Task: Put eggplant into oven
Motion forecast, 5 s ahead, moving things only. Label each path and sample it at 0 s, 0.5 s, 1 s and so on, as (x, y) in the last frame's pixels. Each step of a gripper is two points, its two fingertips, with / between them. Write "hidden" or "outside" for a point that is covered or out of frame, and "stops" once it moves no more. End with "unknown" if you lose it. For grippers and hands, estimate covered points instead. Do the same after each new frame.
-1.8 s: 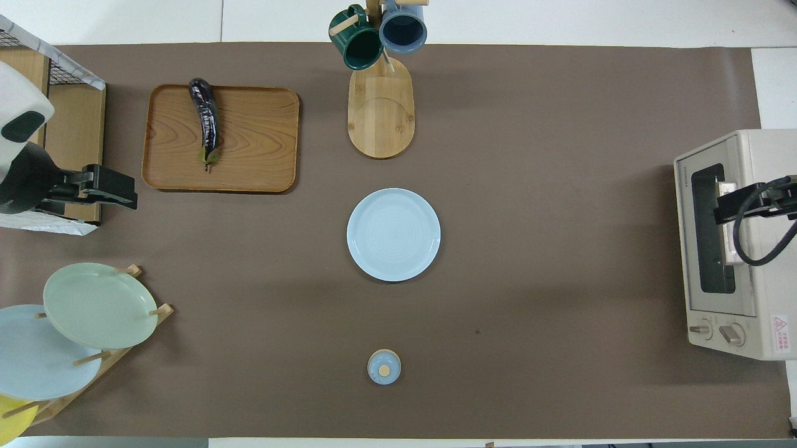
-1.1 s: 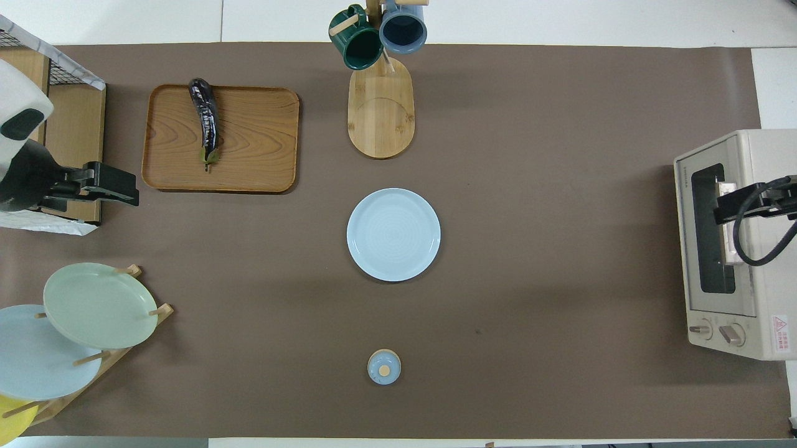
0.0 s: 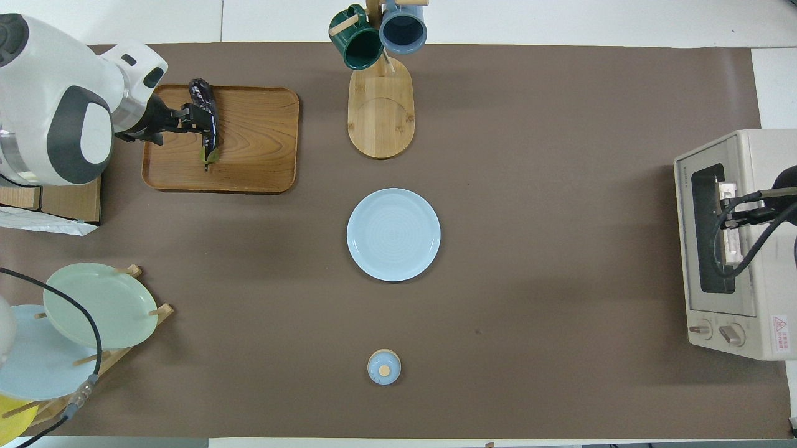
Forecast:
purple eggplant: (207, 122) (207, 122) (207, 122) (207, 122) (206, 121) (205, 119) (213, 135) (269, 175) (387, 233) (401, 234) (402, 234)
toaster oven door: (714, 228) (714, 228) (714, 228) (714, 228) (711, 228) (708, 228) (681, 230) (654, 232) (646, 234) stops
robot's left gripper: (205, 131)/(159, 138) (223, 114)/(180, 118) (230, 116)/(187, 119) (231, 121)/(189, 123) (227, 125)/(194, 126) (208, 116)/(194, 118) (207, 140)/(191, 144) (342, 204)/(327, 206) (389, 231)/(375, 233) (398, 233)/(384, 234) (400, 227)/(369, 232)
robot's right gripper: (733, 219)/(722, 220) (730, 219)/(730, 219) (733, 221)/(732, 221) (725, 221)/(725, 221) (722, 221)/(722, 221) (699, 221)/(699, 222) (630, 225)/(629, 226) (602, 227)/(602, 227) (591, 227)/(591, 227) (560, 224)/(553, 226) (572, 212)/(531, 221)

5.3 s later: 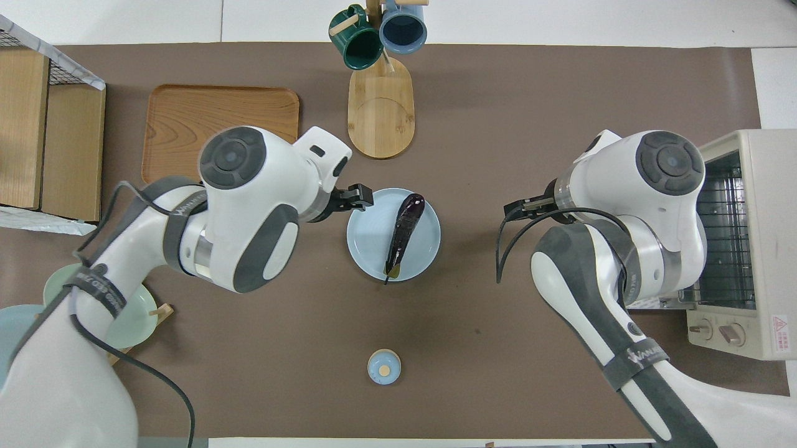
purple eggplant: (405, 234) hidden (405, 234) (405, 234) (407, 233) (437, 225) (477, 213) hidden hidden hidden hidden
light blue plate: (394, 234) (394, 234) (394, 234) (394, 234) (394, 233) (423, 225) (466, 213) hidden hidden (715, 230) (719, 229)
robot's left gripper: (365, 205)/(320, 214) (214, 156)/(162, 165) (179, 167)/(120, 173) (177, 186)/(117, 189) (165, 192)/(102, 195) (155, 210)/(91, 206) (145, 209)/(78, 205) (138, 207)/(72, 207) stops
robot's right gripper: (562, 207)/(517, 215) (439, 222)/(389, 227) (372, 227)/(327, 235) (369, 232)/(335, 240) (363, 239)/(348, 243) (385, 234)/(384, 234) (482, 220)/(481, 220) (603, 232)/(602, 233) (653, 245)/(652, 246) (681, 244)/(680, 244) (679, 243)/(661, 249)

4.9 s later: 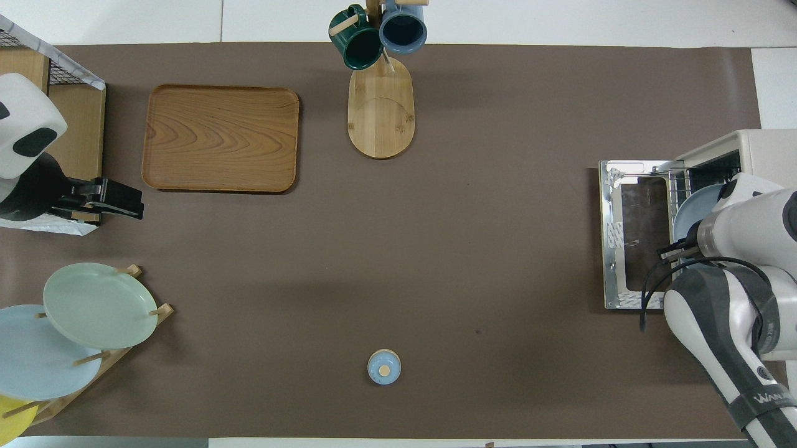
light blue plate: (719, 229) hidden hidden (714, 235) (715, 235) (719, 235) hidden (745, 234) stops
toaster oven door: (646, 234) (646, 234) (646, 234) (646, 234) (647, 234) (657, 232) (711, 228) stops
robot's right gripper: (682, 246)/(673, 249) (639, 230)/(620, 237) (594, 230)/(593, 230) (593, 235)/(593, 236) (596, 236)/(596, 236) (632, 220)/(632, 220) (719, 214)/(718, 214) (743, 208)/(739, 210) (769, 202)/(716, 214) (768, 200)/(703, 214) (774, 202)/(709, 215)

